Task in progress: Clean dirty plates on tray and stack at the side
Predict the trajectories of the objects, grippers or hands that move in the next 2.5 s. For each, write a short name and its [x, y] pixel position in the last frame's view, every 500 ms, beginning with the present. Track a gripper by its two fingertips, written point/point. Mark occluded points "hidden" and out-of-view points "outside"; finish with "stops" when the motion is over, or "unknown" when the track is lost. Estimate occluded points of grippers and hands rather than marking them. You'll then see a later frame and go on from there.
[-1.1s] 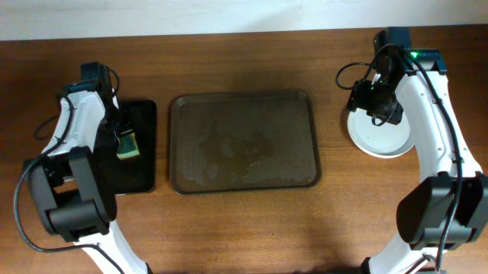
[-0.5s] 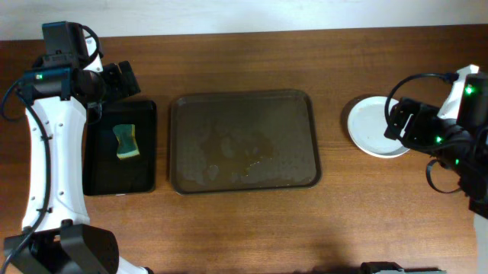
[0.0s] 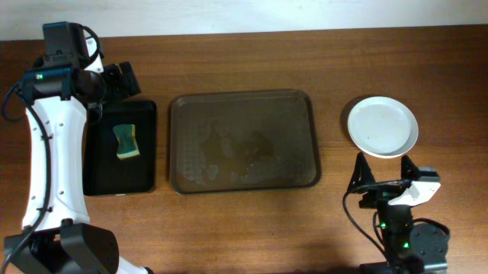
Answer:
robot's left gripper: [97, 96]/[135, 82] [97, 96]/[135, 81] [96, 96]/[135, 82] [98, 89]/[143, 82] [108, 169]/[154, 169] [116, 174]/[160, 175]
robot's right gripper: [361, 154]/[402, 156] [344, 164]/[381, 165] stops

